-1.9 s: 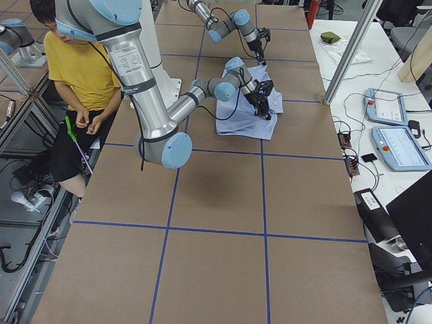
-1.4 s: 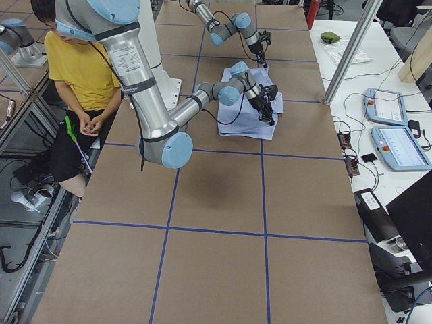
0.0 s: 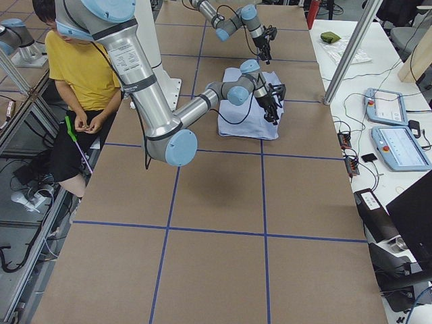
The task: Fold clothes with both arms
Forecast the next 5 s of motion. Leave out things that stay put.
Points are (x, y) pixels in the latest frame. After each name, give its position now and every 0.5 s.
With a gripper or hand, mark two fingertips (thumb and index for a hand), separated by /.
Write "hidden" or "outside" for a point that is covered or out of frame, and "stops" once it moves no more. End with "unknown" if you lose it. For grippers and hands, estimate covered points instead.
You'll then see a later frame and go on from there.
light blue shirt: (250, 104) (250, 104) (250, 104) (250, 104) (250, 104) (250, 104) (250, 104) (250, 103) (249, 98) (248, 92) (258, 84)
hand on the right: (90, 126)/(86, 132) (89, 125)/(85, 131) (88, 125)/(85, 131) (87, 125)/(85, 130) (87, 124)/(85, 129) (88, 124)/(85, 129) (88, 123)/(85, 128) (88, 123)/(86, 128) (87, 120)/(84, 125) (86, 118)/(82, 122) (86, 117)/(82, 122)
robot's left gripper: (270, 61)/(268, 65) (267, 49)/(261, 56) (246, 56)/(242, 61) (234, 66)/(231, 71) (231, 70)/(230, 75) (231, 70)/(230, 75) (230, 70)/(229, 75) (228, 73)/(228, 76) (229, 73)/(229, 73) (249, 58)/(249, 58) (280, 55)/(280, 55)
robot's right gripper: (277, 120)/(276, 124) (277, 108)/(274, 121) (276, 105)/(274, 119) (276, 104)/(274, 118) (276, 104)/(274, 118) (276, 104)/(274, 118) (276, 104)/(274, 118) (275, 104)/(273, 118) (274, 104)/(272, 118) (272, 103)/(270, 116) (267, 96)/(264, 110)

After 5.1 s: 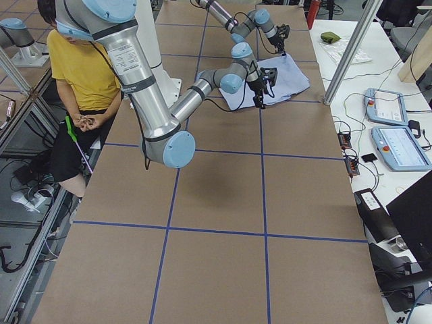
hand on the left: (86, 124)/(88, 129) (85, 124)/(87, 130) (85, 124)/(86, 130) (86, 125)/(86, 131) (88, 123)/(87, 131) (90, 122)/(88, 130) (92, 122)/(90, 130) stops
hand on the right: (86, 117)/(82, 122) (86, 119)/(82, 124) (86, 120)/(82, 126) (87, 121)/(83, 127) (87, 121)/(84, 127) (88, 121)/(85, 127) (90, 121)/(87, 127) (93, 122)/(91, 127) (92, 123)/(87, 128) (92, 125)/(84, 129) (91, 123)/(85, 131)
robot's left gripper: (285, 56)/(285, 56) (295, 57)/(294, 59) (289, 49)/(285, 57) (287, 48)/(283, 56) (286, 48)/(282, 56) (286, 48)/(282, 57) (286, 48)/(282, 57) (286, 48)/(282, 57) (286, 48)/(282, 57) (285, 48)/(281, 56) (273, 48)/(270, 54)
robot's right gripper: (266, 94)/(263, 108) (261, 90)/(257, 104) (246, 84)/(240, 97) (240, 85)/(232, 96) (237, 90)/(227, 99) (235, 92)/(226, 100) (235, 93)/(226, 100) (235, 94)/(227, 100) (234, 95)/(230, 99) (233, 97)/(232, 97) (234, 95)/(234, 96)

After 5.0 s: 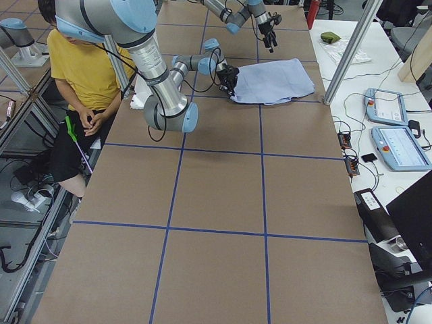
light blue shirt: (269, 82) (269, 82) (269, 82) (269, 82) (269, 82) (269, 82) (269, 82) (260, 86) (250, 89) (241, 92) (235, 94)
hand on the right: (91, 123)/(85, 131) (89, 122)/(83, 130) (87, 120)/(82, 130) (88, 120)/(83, 131) (89, 122)/(85, 131) (90, 123)/(86, 130) (91, 125)/(87, 130) (92, 125)/(86, 128) (93, 124)/(85, 126) (94, 122)/(86, 125) (95, 119)/(90, 123)
robot's left gripper: (275, 48)/(271, 54) (245, 51)/(243, 54) (229, 62)/(230, 64) (225, 70)/(227, 72) (222, 72)/(224, 76) (221, 74)/(222, 78) (222, 76)/(222, 78) (222, 76)/(222, 76) (217, 70)/(217, 70) (203, 66)/(203, 66) (196, 57)/(196, 57)
robot's right gripper: (234, 95)/(233, 96) (234, 95)/(234, 95) (234, 95)/(234, 95) (234, 95)/(234, 95) (234, 95)/(234, 95) (234, 95)/(234, 95) (234, 94)/(234, 95) (234, 95)/(234, 95) (221, 94)/(221, 95) (196, 84)/(196, 84) (188, 80)/(188, 80)

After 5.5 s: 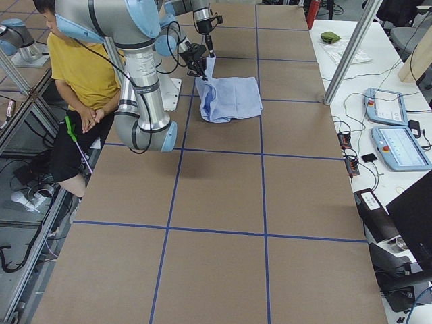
light blue shirt: (228, 97) (234, 96) (237, 95) (240, 95) (242, 96) stops
hand on the left: (95, 119)/(91, 128) (74, 86)/(72, 79) (67, 71)/(62, 62) (64, 62)/(59, 52) (64, 57)/(59, 47) (64, 56)/(60, 46) (63, 57)/(58, 47) (62, 58)/(57, 48) (61, 59)/(55, 49) stops
hand on the right: (95, 115)/(94, 122) (74, 77)/(69, 81) (70, 62)/(60, 62) (69, 55)/(58, 51) (69, 52)/(59, 46) (70, 51)/(61, 45) stops
robot's left gripper: (214, 59)/(214, 59) (239, 61)/(239, 61) (253, 72)/(253, 72) (258, 74)/(258, 74) (260, 74)/(260, 75) (264, 63)/(262, 69) (267, 53)/(263, 59) (268, 52)/(264, 58) (267, 51)/(263, 57) (261, 44)/(255, 49) (257, 22)/(250, 29)
robot's right gripper: (207, 80)/(207, 80) (230, 88)/(230, 88) (244, 91)/(244, 91) (254, 94)/(254, 94) (258, 95)/(257, 97) (261, 86)/(255, 95) (253, 87)/(248, 97) (261, 96)/(257, 105) (281, 93)/(276, 102) (284, 88)/(281, 98) (278, 109)/(281, 121)

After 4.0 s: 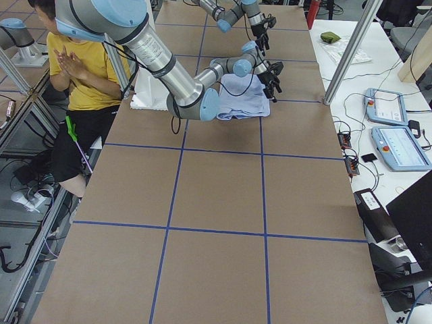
hand on the left: (61, 59)/(55, 49) (60, 60)/(54, 50) (59, 60)/(53, 50) (62, 62)/(57, 52) (69, 66)/(65, 57) (76, 70)/(73, 61) (70, 70)/(66, 61) (65, 72)/(61, 64) (69, 94)/(64, 91) (72, 115)/(68, 119) (74, 124)/(69, 130)
hand on the right: (72, 53)/(63, 47) (71, 54)/(63, 48) (70, 54)/(62, 48) (72, 55)/(64, 51) (78, 58)/(69, 56) (84, 61)/(74, 61) (79, 63)/(69, 59) (77, 66)/(66, 60) (86, 80)/(75, 78) (95, 94)/(84, 95) (92, 94)/(81, 97)
robot's left gripper: (267, 51)/(263, 57) (261, 44)/(255, 49) (257, 22)/(250, 29) outside/(249, 4) outside outside outside outside stops
robot's right gripper: (281, 93)/(276, 102) (284, 88)/(281, 98) (278, 109)/(281, 121) (256, 159)/(262, 176) (217, 195)/(215, 219) (201, 210)/(196, 235) (197, 216)/(191, 240) (199, 215)/(192, 240) (200, 215)/(194, 240) (198, 217)/(191, 242) (198, 218)/(192, 243)

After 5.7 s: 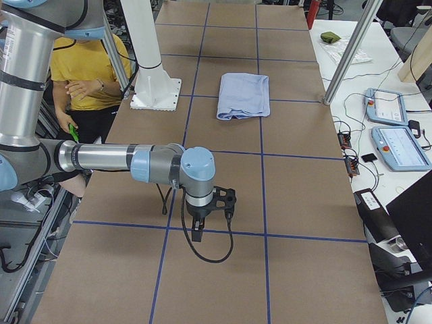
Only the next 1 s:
hand on the right: (78, 82)/(66, 85) (84, 95)/(76, 100) (88, 108)/(85, 113)

